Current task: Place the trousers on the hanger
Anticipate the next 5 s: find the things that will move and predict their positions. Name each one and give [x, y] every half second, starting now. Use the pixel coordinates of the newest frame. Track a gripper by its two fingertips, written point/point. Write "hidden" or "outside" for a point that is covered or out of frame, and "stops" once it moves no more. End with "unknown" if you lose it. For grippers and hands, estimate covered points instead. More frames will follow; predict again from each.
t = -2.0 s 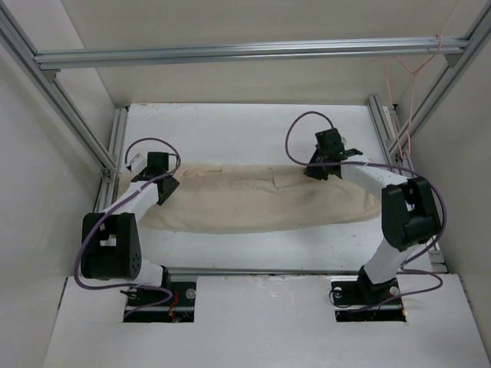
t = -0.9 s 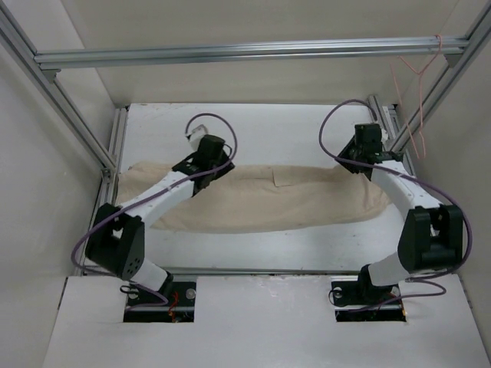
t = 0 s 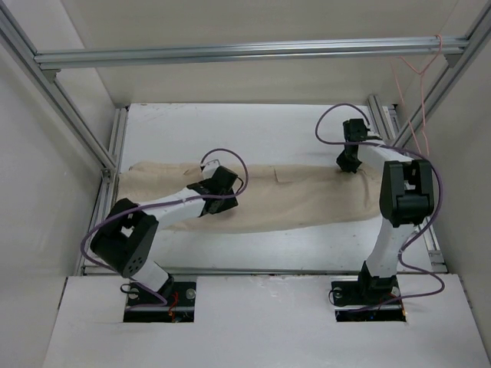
beige trousers: [253, 197] [254, 196] [254, 196] [245, 196] [245, 197] [245, 197] [250, 200] [276, 193] [267, 195] [243, 189] [218, 199]
pink wire hanger: [415, 100] [409, 100] [435, 99] [413, 94] [419, 88] [414, 90] [428, 100] [420, 98] [423, 98] [425, 99] [421, 99]
robot's left gripper: [223, 205]/[233, 202] [220, 191]/[232, 186] [243, 203]/[256, 201] [204, 208]/[215, 201] [205, 211]/[216, 204] [197, 201]/[207, 194] [201, 186]/[212, 179] [269, 155]/[282, 150] [185, 154]/[197, 144] [125, 158]/[133, 143] [84, 164]/[92, 146]
robot's right gripper: [345, 169]/[345, 169] [343, 145]/[358, 160] [377, 193]/[382, 203] [381, 189]/[389, 209] [373, 194]/[381, 213] [374, 189]/[374, 191] [378, 179]/[378, 181] [404, 143]/[405, 145] [352, 137]/[353, 139] [271, 109]/[273, 110] [156, 156]/[174, 159]

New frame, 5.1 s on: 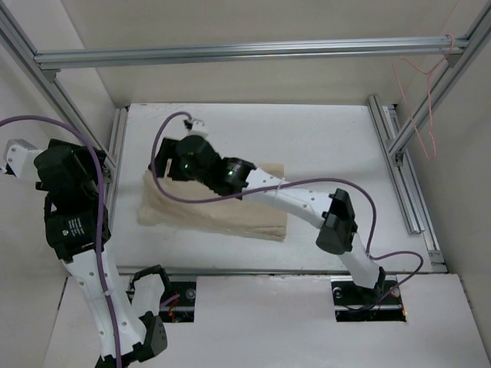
robot's left gripper: [84, 165]/[91, 147] [123, 179]/[135, 161] [170, 209]/[185, 198] [161, 226]/[173, 213] [160, 225]/[172, 211] [187, 177]/[193, 173] [223, 196]/[232, 195] [227, 198]/[237, 197] stops
robot's right gripper: [152, 164]/[172, 165] [269, 133]/[271, 134] [283, 214]/[301, 220] [275, 220]/[279, 222] [285, 204]/[295, 212] [311, 103]/[312, 103] [439, 63]/[462, 80] [415, 97]/[438, 110] [421, 98]/[445, 111] [421, 102]/[422, 102] [437, 83]/[437, 83]

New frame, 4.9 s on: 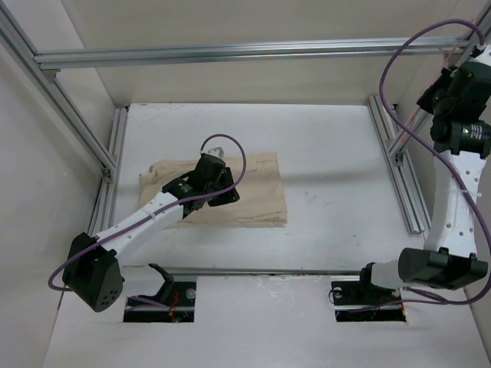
pink wire hanger: [426, 90] [401, 97] [379, 97] [370, 101] [347, 127] [324, 152] [306, 170] [301, 171] [300, 172] [301, 174] [304, 181]
robot's left gripper: [229, 198]/[238, 196] [234, 186]/[243, 184] [255, 166]/[267, 164] [266, 167]/[278, 166] [278, 159]/[293, 157] [296, 160]/[309, 159] [292, 151]/[306, 151] [292, 145]/[301, 145] [294, 146]/[298, 147] [296, 148]/[298, 148] [299, 152]/[302, 153]
robot's right gripper: [430, 90]/[430, 90] [405, 104]/[405, 104] [375, 108]/[375, 108] [386, 103]/[386, 103] [370, 134]/[370, 134] [322, 171]/[322, 171] [309, 175]/[309, 175] [305, 178]/[305, 178] [302, 179]/[302, 179] stops

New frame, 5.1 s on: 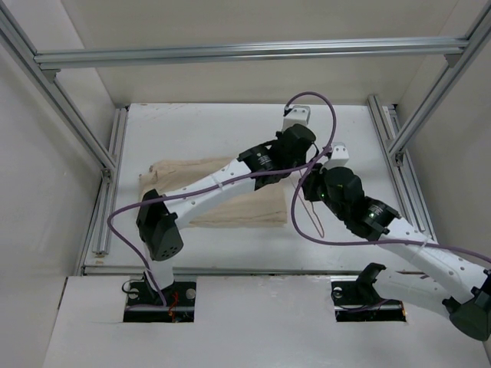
pink wire hanger: [305, 182] [307, 184] [319, 182] [322, 190] [320, 191] [316, 188] [312, 184] [315, 185] [318, 187] [312, 190] [299, 182]
robot's left gripper: [298, 152]/[302, 153] [265, 160]/[286, 162] [269, 179]/[281, 180] [270, 182]/[286, 183] [273, 184]/[281, 185] [274, 170]/[276, 170] [275, 170]/[283, 169] [269, 191]/[284, 192] [271, 196]/[279, 196] [268, 181]/[269, 181] [275, 179]/[277, 178]
robot's right gripper: [300, 179]/[300, 179] [307, 179]/[307, 179] [319, 175]/[319, 175] [322, 185]/[322, 185] [322, 187]/[322, 187] [318, 183]/[318, 183] [311, 177]/[311, 177] [320, 179]/[320, 179] [319, 182]/[319, 182] [311, 186]/[311, 186] [297, 176]/[297, 176]

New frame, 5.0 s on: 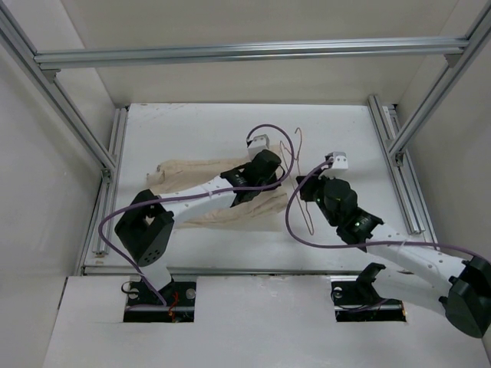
beige trousers: [218, 189] [227, 189] [228, 189] [226, 191] [226, 192] [226, 192] [226, 193] [226, 193] [227, 193] [235, 192] [255, 188]
pink wire hanger: [298, 182] [289, 177] [288, 176] [288, 183] [280, 190] [279, 194] [279, 194] [278, 194] [278, 194] [271, 189] [255, 181]
robot's left gripper: [275, 179]/[276, 178] [280, 175]/[282, 175] [283, 172]/[285, 172] [278, 182]/[284, 179] [265, 164]/[272, 158] [265, 178]/[275, 174] [278, 170]/[281, 170] [276, 170]/[278, 169] [275, 170]/[277, 169] [266, 166]/[268, 166] [246, 159]/[247, 158]
robot's right gripper: [298, 176]/[298, 176] [286, 175]/[286, 175] [284, 170]/[284, 170] [283, 177]/[283, 177] [276, 187]/[276, 187] [274, 189]/[274, 189] [277, 187]/[277, 187] [293, 176]/[307, 179] [285, 184]/[296, 188] [295, 172]/[295, 172] [322, 178]/[322, 178]

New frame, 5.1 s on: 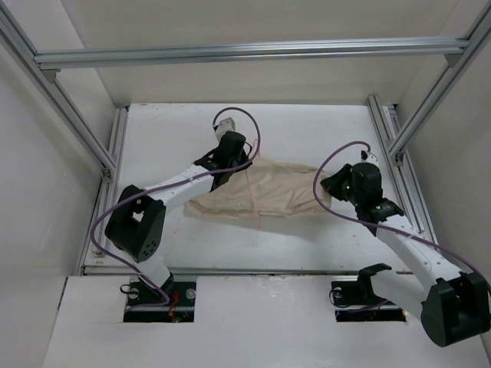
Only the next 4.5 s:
beige trousers: [259, 187] [260, 183] [267, 160] [272, 157] [277, 168] [289, 172] [305, 168] [345, 158] [385, 144] [387, 142]
pink wire hanger: [252, 179] [253, 172] [260, 140] [268, 135] [276, 145] [290, 140] [318, 124] [365, 110] [411, 92] [420, 91]
robot's left gripper: [245, 159]/[247, 158] [251, 145]/[253, 145] [258, 115]/[260, 114] [265, 97]/[268, 97] [272, 107]/[275, 107] [258, 99]/[285, 92] [222, 85]/[250, 75] [211, 143]/[237, 131] [218, 161]/[245, 152] [226, 164]/[252, 155]
robot's right gripper: [323, 180]/[323, 180] [320, 179]/[333, 188] [315, 149]/[320, 151] [267, 129]/[278, 129] [256, 137]/[256, 137] [280, 132]/[280, 132] [305, 122]/[305, 122] [371, 99]/[371, 99] [413, 81]/[413, 81] [408, 90]/[408, 90]

